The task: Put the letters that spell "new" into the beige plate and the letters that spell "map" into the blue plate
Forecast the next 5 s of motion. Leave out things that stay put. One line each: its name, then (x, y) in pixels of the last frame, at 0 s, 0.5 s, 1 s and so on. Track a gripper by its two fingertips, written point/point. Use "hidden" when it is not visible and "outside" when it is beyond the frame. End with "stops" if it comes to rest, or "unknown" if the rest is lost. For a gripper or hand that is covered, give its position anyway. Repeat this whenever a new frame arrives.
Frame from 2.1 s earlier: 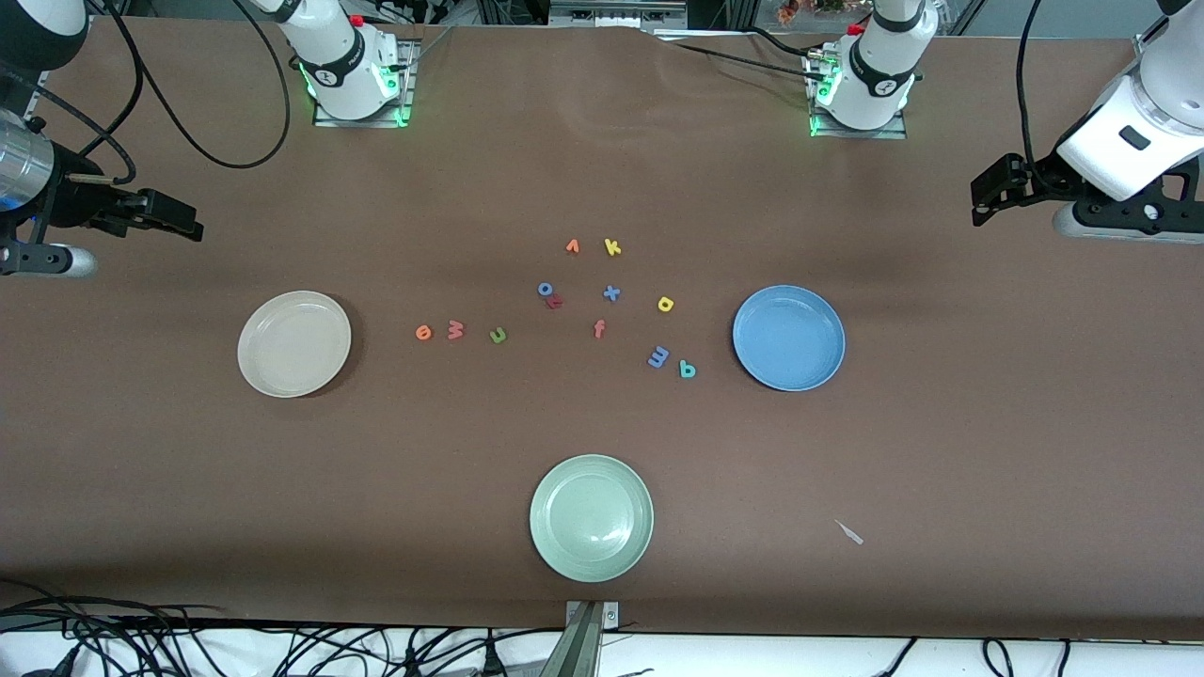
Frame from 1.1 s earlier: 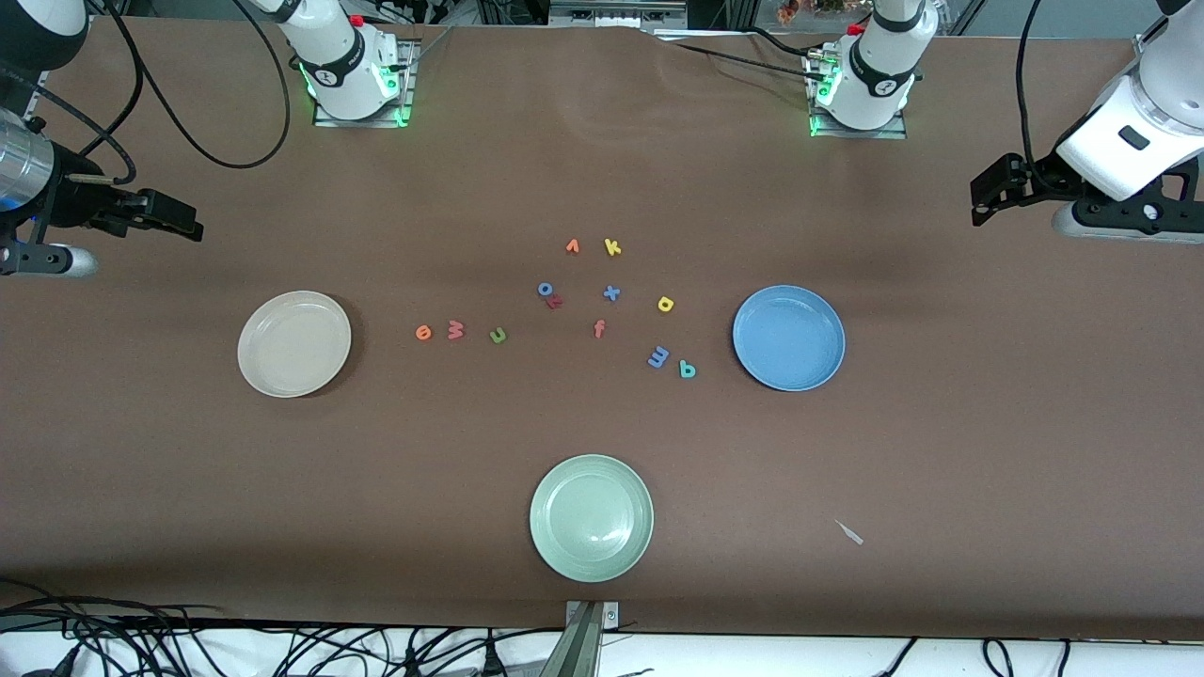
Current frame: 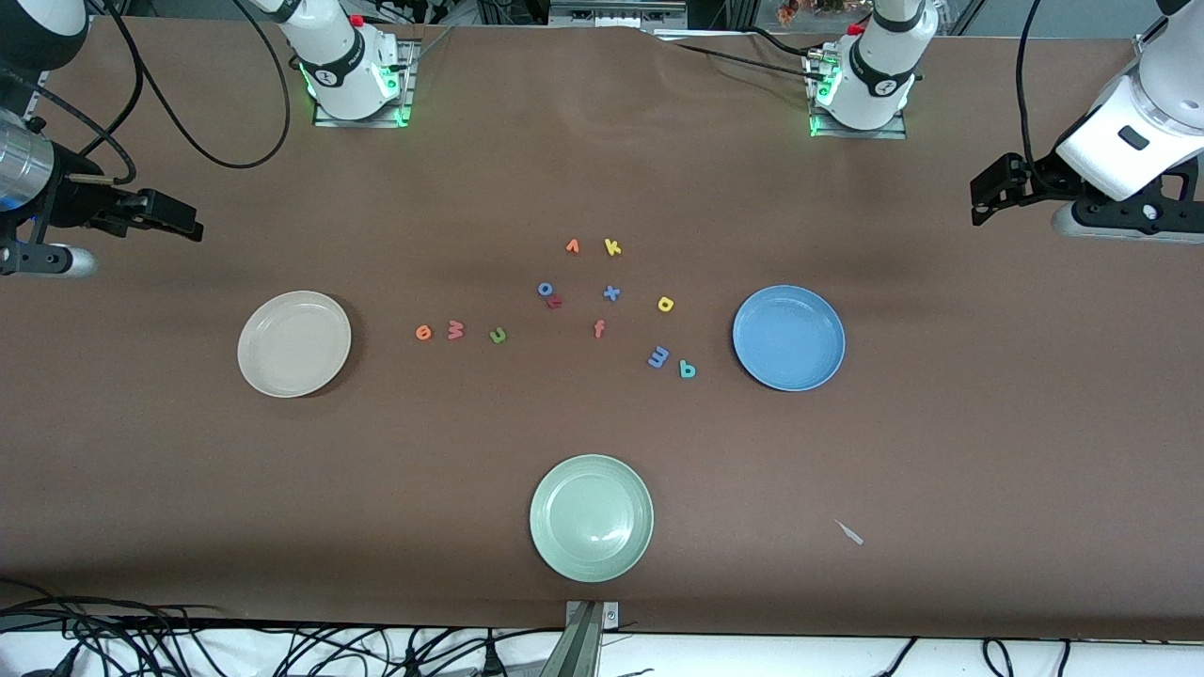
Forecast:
robot's left gripper: (978, 217)/(1057, 222) (978, 217)/(1057, 222) (978, 217)/(1057, 222) (978, 217)/(1057, 222) (978, 217)/(1057, 222) (978, 217)/(1057, 222) (978, 217)/(1057, 222) (950, 214)/(1028, 223) (805, 248)/(870, 265) (694, 320)/(748, 339) (628, 333)/(674, 356)

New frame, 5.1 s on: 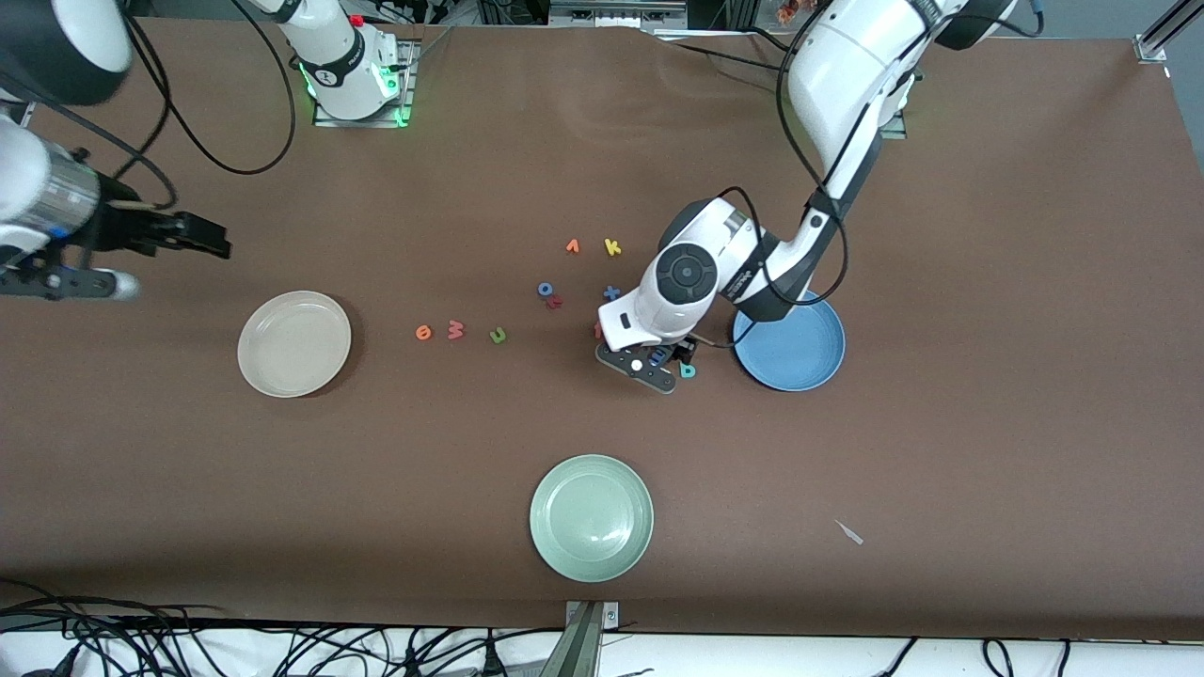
orange letter e: (423, 333) (423, 333) (423, 333) (423, 333) hidden (423, 333) (423, 333) (423, 333) (423, 333) (417, 335) (366, 338)
robot's left gripper: (624, 333)/(670, 356) (629, 340)/(669, 362) (636, 345)/(664, 361) (643, 347)/(667, 361) (651, 353)/(663, 359) (667, 346)/(680, 353) (759, 355)/(773, 360) (777, 347)/(790, 353) (773, 345)/(789, 352) (740, 346)/(785, 363) (712, 362)/(764, 370)
robot's right gripper: (159, 250)/(226, 252) (262, 294)/(325, 291) (323, 323)/(379, 323) (372, 325)/(420, 334) (399, 322)/(442, 339) (404, 321)/(443, 338) (411, 323)/(439, 335) (415, 326)/(437, 335) (420, 328)/(433, 333) (420, 330)/(433, 334) (356, 332)/(370, 334)

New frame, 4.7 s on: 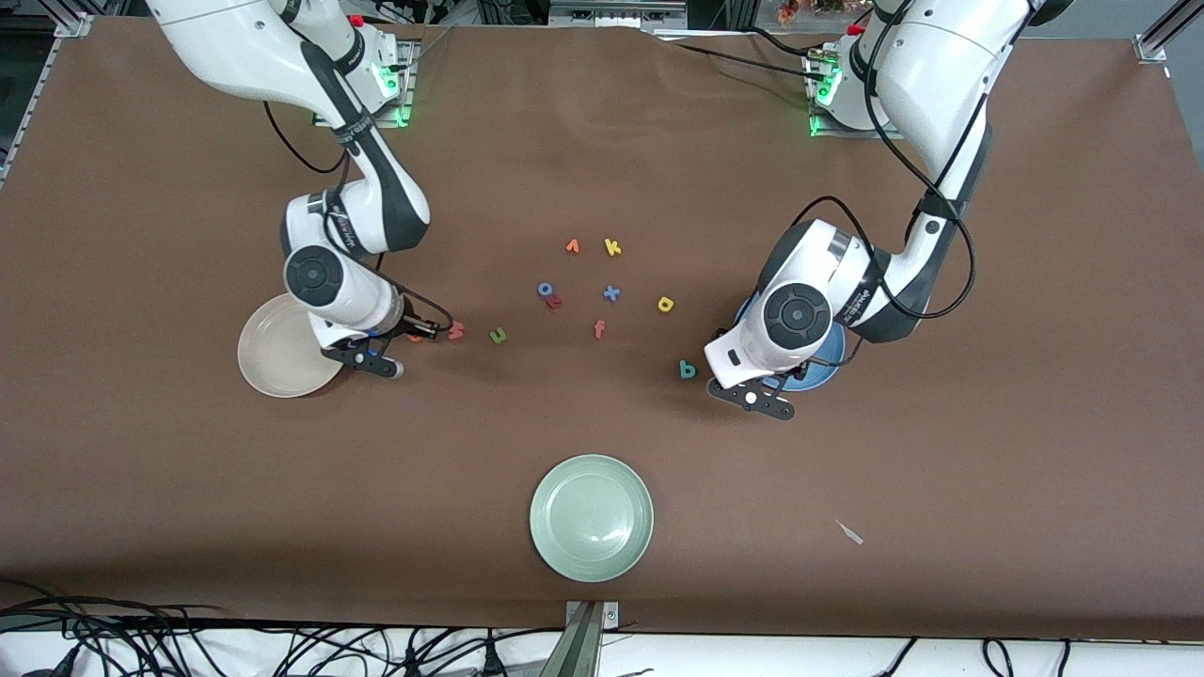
orange letter e: (414, 337) (335, 339) (318, 344) hidden hidden (318, 344) stops
robot's left gripper: (728, 353)/(778, 369) (695, 370)/(747, 374) (668, 374)/(718, 375) (665, 368)/(704, 369) (669, 365)/(697, 366) (677, 369)/(697, 369) (687, 367)/(702, 367) (733, 343)/(749, 344) (760, 326)/(775, 328) (760, 324)/(776, 326) (744, 321)/(784, 327)
robot's right gripper: (409, 329)/(423, 333) (328, 333)/(343, 335) (294, 334)/(325, 335) (318, 332)/(368, 337) (374, 321)/(423, 327) (400, 322)/(448, 327) (429, 316)/(475, 321) (436, 319)/(473, 323) (449, 323)/(464, 325) (447, 325)/(461, 327) (371, 328)/(386, 328)

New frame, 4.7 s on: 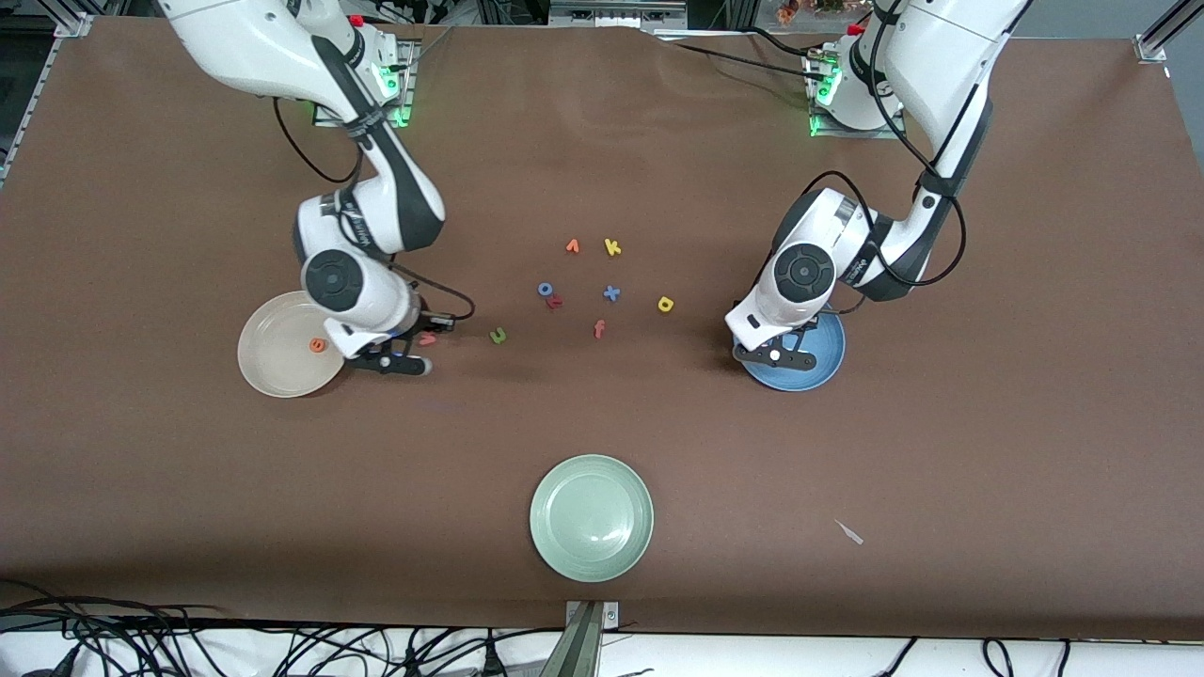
red letter w: (427, 337) hidden hidden hidden hidden (333, 350) stops
yellow letter a: (664, 303) hidden hidden hidden hidden hidden hidden hidden (794, 345) stops
robot's left gripper: (758, 324)/(779, 326) (726, 311)/(775, 320) (675, 293)/(724, 301) (651, 301)/(698, 310) (642, 298)/(680, 307) (653, 304)/(667, 308) (679, 307)/(693, 310) (773, 338)/(788, 343) (787, 329)/(820, 341) (783, 330)/(838, 344) (833, 314)/(901, 322)
robot's right gripper: (425, 327)/(439, 329) (337, 330)/(351, 330) (296, 331)/(326, 331) (327, 334)/(378, 338) (391, 324)/(439, 337) (455, 321)/(498, 341) (475, 316)/(516, 335) (484, 315)/(518, 331) stops

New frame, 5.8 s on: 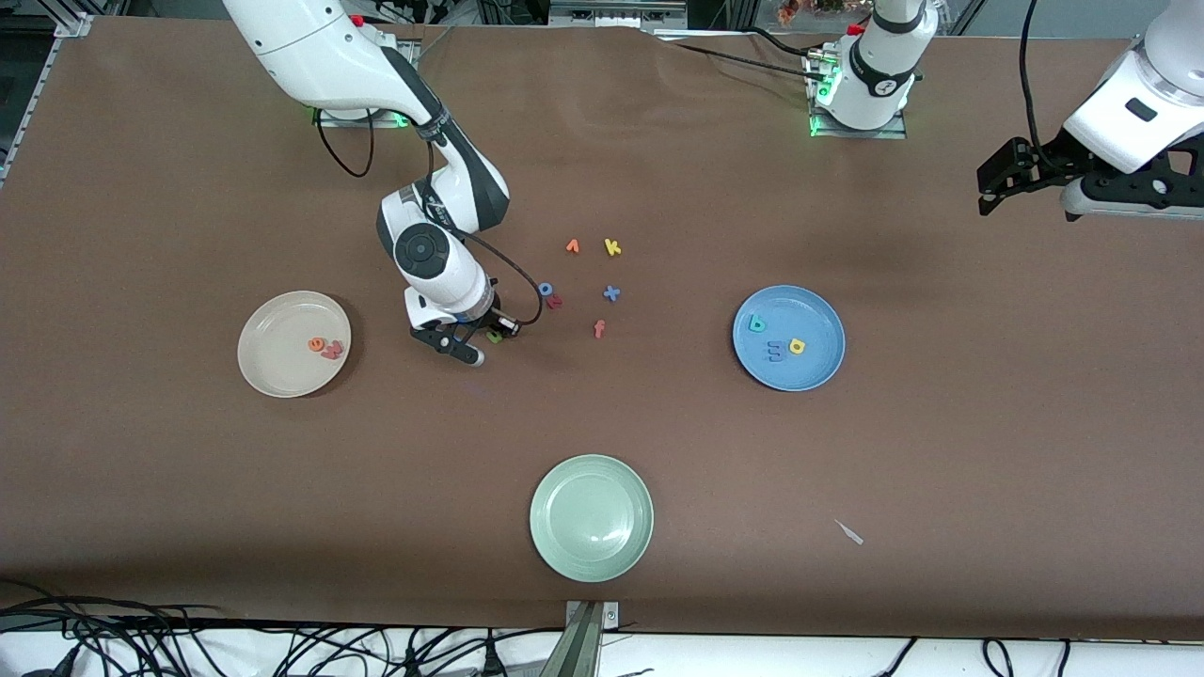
robot's left gripper: (984, 208)/(1064, 213) (980, 226)/(1058, 232) stops
robot's right gripper: (493, 327)/(506, 333) (494, 328)/(505, 333) (497, 331)/(504, 334) (495, 329)/(504, 334) (476, 323)/(514, 335) (468, 327)/(507, 335) (467, 330)/(502, 337) (471, 330)/(506, 337) (478, 332)/(502, 337) stops

